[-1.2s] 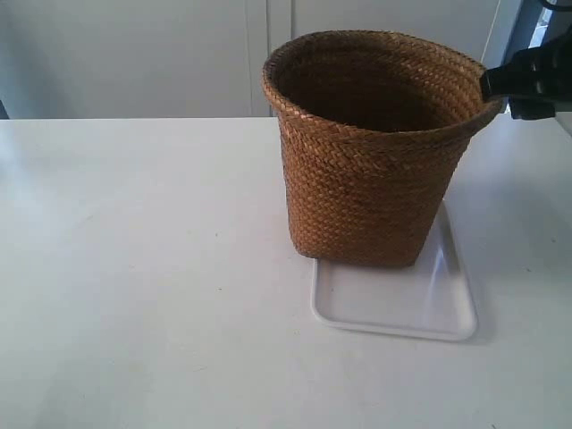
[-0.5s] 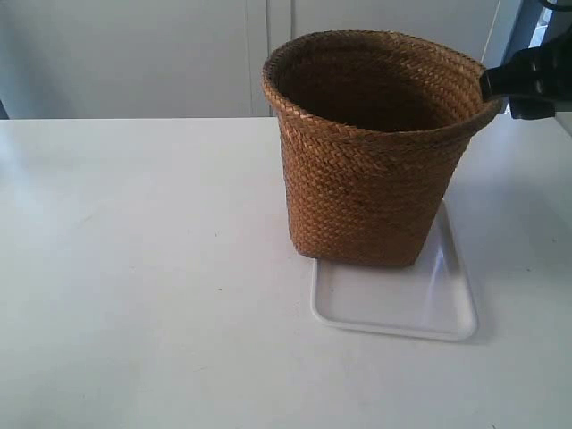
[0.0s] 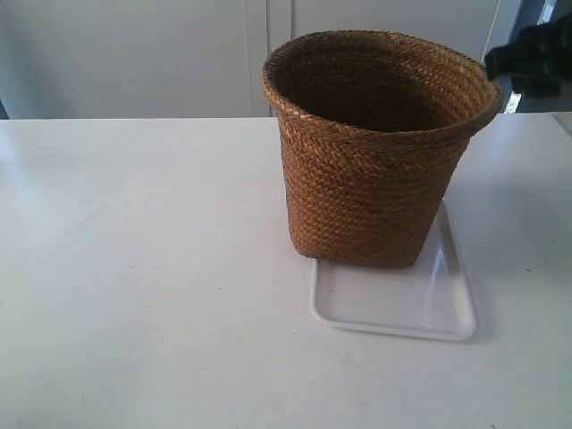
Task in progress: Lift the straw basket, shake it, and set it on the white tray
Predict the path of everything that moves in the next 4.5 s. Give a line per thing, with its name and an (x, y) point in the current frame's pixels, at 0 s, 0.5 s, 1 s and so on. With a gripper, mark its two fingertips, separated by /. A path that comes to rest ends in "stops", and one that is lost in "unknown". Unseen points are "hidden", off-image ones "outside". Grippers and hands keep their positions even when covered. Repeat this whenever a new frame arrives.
robot's right gripper: (517, 72)/outside outside outside (567, 317)/outside outside outside stops

